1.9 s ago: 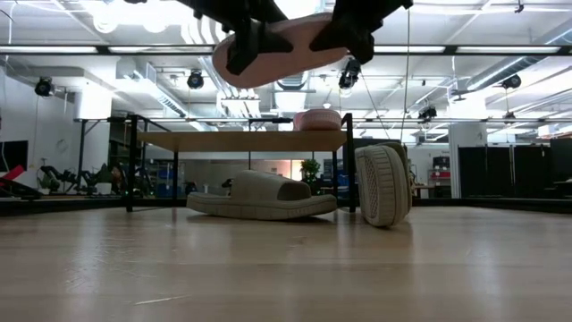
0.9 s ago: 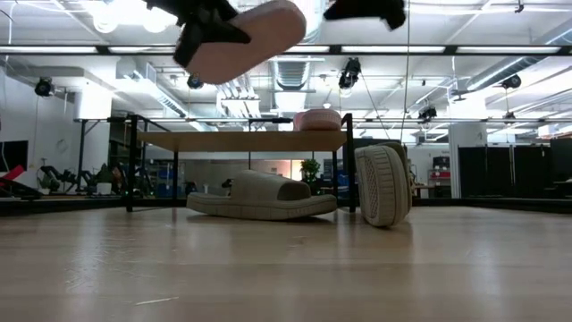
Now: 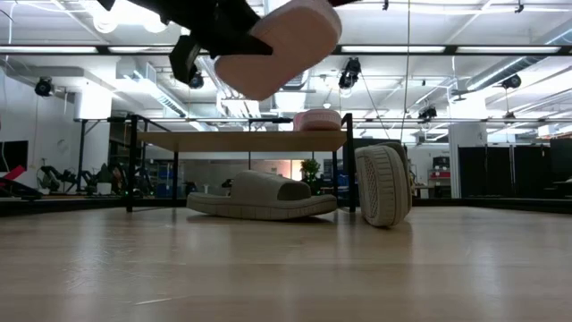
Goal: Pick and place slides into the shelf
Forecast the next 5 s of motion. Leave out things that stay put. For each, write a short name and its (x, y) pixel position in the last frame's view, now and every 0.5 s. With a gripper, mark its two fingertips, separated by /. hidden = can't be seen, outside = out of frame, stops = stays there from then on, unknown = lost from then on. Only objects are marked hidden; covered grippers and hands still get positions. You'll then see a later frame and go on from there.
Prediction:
pink slide sandal: (277, 47) (279, 30) (281, 29) (286, 29) (285, 31) (270, 49) (262, 90) (267, 118) (273, 120) stops
robot's left gripper: (270, 36)/(267, 43) (272, 11)/(270, 18) (275, 4)/(273, 11) outside/(271, 9) outside outside outside (148, 3)/outside (145, 4)/outside (145, 9)/outside (145, 10)/outside
robot's right gripper: (302, 13)/(299, 9) (287, 27)/(283, 19) (282, 31)/(278, 25) (282, 31)/(282, 31) (284, 36)/(284, 36) (281, 48)/(281, 48) (264, 87)/(264, 87) (271, 112)/(271, 112) (276, 119)/(276, 119) (275, 122)/(276, 120) (278, 125)/(278, 119)

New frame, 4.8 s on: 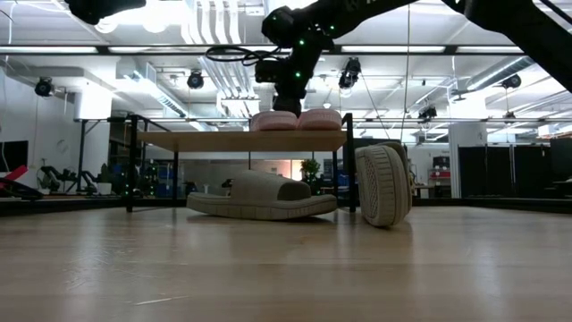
beige slide sandal: (383, 184) (383, 184) (383, 184) (383, 184) (383, 184) (383, 184) (383, 184) (383, 184) (384, 185) (389, 185) (395, 169)
robot's left gripper: (145, 9)/outside (145, 9)/outside (146, 11)/(143, 1) (146, 14)/(144, 4) (149, 17)/(147, 8) (154, 23)/(151, 16) (154, 23)/(151, 15) (155, 24)/(152, 17) stops
robot's right gripper: (275, 123)/(276, 119) (277, 120)/(278, 113) (282, 97)/(284, 88) (303, 42)/(307, 43) (345, 42)/(346, 44) (396, 77)/(394, 77) (400, 113)/(397, 111) (400, 146)/(398, 138) (393, 152)/(393, 144) (391, 158)/(392, 150) (389, 161)/(391, 156)

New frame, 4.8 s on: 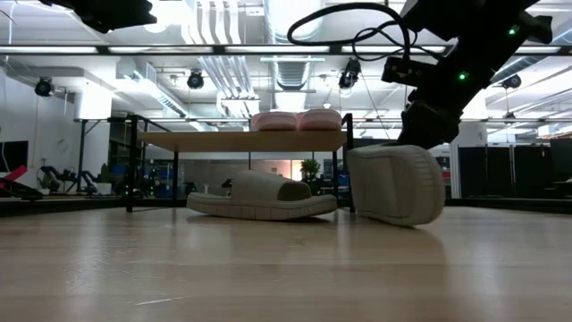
beige slide sandal: (395, 184) (396, 146) (397, 108) (355, 33) (351, 29) (349, 29) (346, 26) (339, 27) (312, 27) (263, 35) (224, 50)
robot's left gripper: (156, 26)/(154, 19) (157, 26)/(154, 20) (162, 23)/(154, 17) (197, 15)/(187, 16) outside outside outside outside outside (211, 5)/(211, 5) (193, 30)/(193, 30)
robot's right gripper: (389, 162)/(392, 155) (391, 160)/(391, 160) (369, 94)/(369, 94) (336, 14)/(336, 14) (330, 9)/(330, 9) (330, 7)/(330, 7) (328, 2)/(328, 2) outside outside (342, 10)/(344, 9) (342, 12)/(344, 10)

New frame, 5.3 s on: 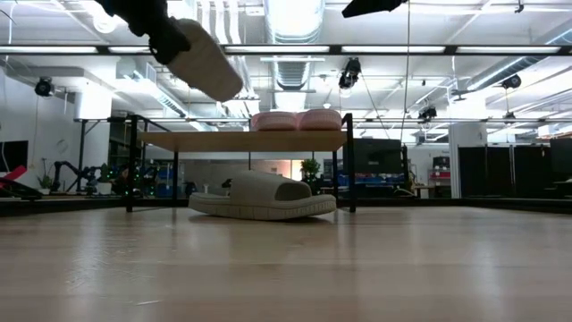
beige slide sandal: (203, 60) (201, 74) (194, 96) (192, 103) (190, 111) (188, 118) stops
robot's left gripper: (179, 38)/(179, 39) (182, 56)/(182, 57) (177, 78)/(178, 79) (173, 91)/(174, 93) (178, 101)/(180, 107) (180, 94)/(186, 116) (175, 93)/(178, 115) (178, 90)/(177, 106) (182, 63)/(184, 71) (183, 72)/(189, 89) (186, 85)/(188, 106)
robot's right gripper: (343, 16)/(345, 14) (343, 19)/(345, 17) (344, 24)/(346, 22) (344, 24)/(346, 22) (344, 24)/(346, 22) (344, 24)/(346, 22) (344, 24)/(346, 22) (344, 24)/(346, 22) (344, 25)/(346, 23) (345, 28)/(347, 26) (348, 33)/(350, 30)

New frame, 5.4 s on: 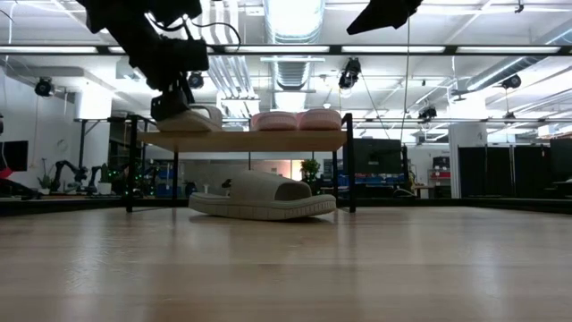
beige slide sandal: (189, 118) (189, 116) (185, 113) (182, 111) (180, 116) (177, 116) stops
robot's left gripper: (187, 94)/(189, 111) (186, 99)/(187, 101) (179, 91)/(179, 91) (173, 84)/(173, 84) (175, 94)/(175, 94) (174, 93)/(174, 93) (171, 91)/(171, 91) (174, 94)/(174, 104) (174, 88)/(173, 105) (171, 77)/(172, 92) (179, 55)/(181, 60)

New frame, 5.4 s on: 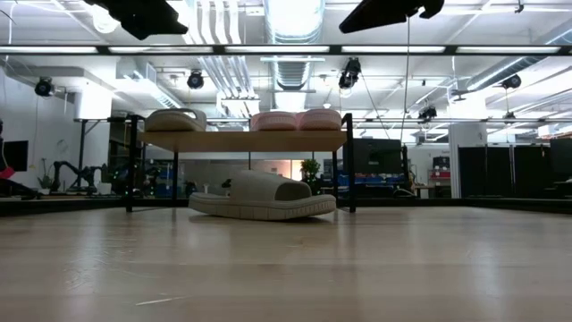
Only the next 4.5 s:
beige slide sandal: (262, 198) (262, 198) (262, 198) (262, 198) (260, 198) (251, 198) (243, 144) (236, 109) (231, 86) (225, 63)
robot's left gripper: (178, 28)/(173, 18) (172, 21)/(168, 10) (166, 21)/(162, 9) (166, 24)/(162, 13) (165, 28)/(161, 17) (164, 32)/(160, 21) (156, 29)/(156, 18) (139, 17)/(142, 6) (133, 12)/outside (120, 4)/outside
robot's right gripper: (341, 31)/(340, 30) (330, 84)/(328, 81) (314, 160)/(304, 141) (301, 185)/(290, 163) (286, 203)/(277, 181) (279, 191)/(274, 176) (275, 156)/(275, 156) (257, 30)/(257, 30) (256, 1)/(256, 1) (248, 46)/(248, 46)

